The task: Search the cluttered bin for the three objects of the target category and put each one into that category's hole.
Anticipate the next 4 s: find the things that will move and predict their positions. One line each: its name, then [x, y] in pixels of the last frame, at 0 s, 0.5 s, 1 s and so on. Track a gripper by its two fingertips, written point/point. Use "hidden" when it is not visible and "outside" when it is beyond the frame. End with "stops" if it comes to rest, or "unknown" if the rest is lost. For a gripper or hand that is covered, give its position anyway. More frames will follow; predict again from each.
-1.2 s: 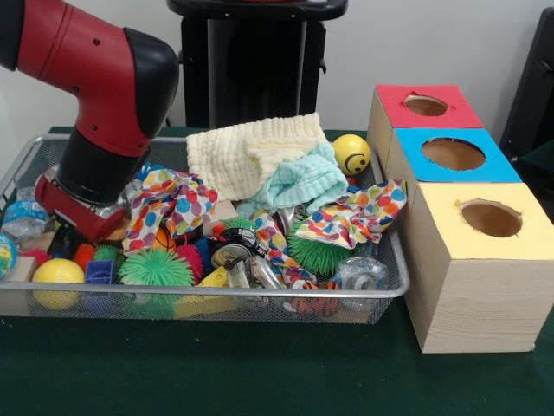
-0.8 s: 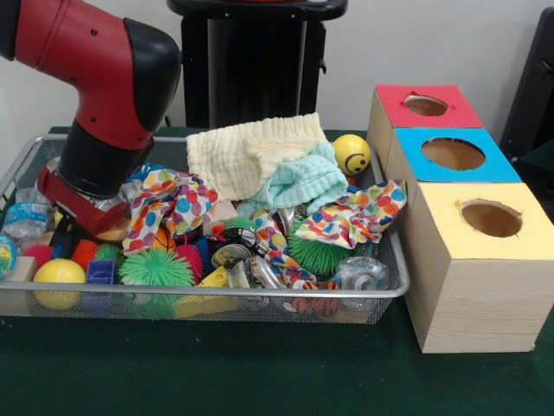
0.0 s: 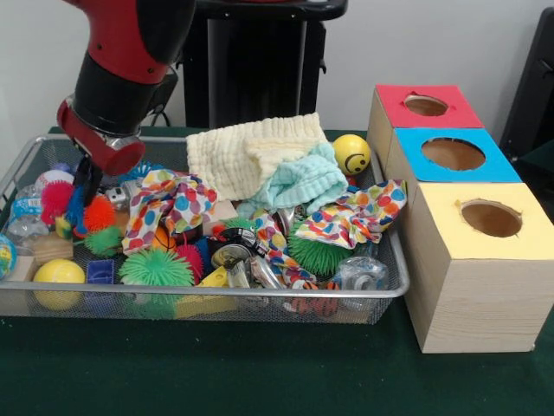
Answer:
multicolored spiky caterpillar toy: [82, 214] [111, 203] [161, 208] [196, 206] [205, 204] [195, 205] [186, 207] stops
colorful polka-dot cloth: [167, 206] [184, 211] [216, 215] [237, 213] [245, 213] [244, 213] [239, 212] stops
gripper: [74, 197]/[74, 197] [103, 186]/[103, 186] [164, 196]/[164, 196] [207, 191]/[207, 191] [243, 198]/[225, 180] [229, 203]/[210, 186] [211, 199]/[189, 181] [185, 199]/[160, 178] [129, 173]/[103, 148]

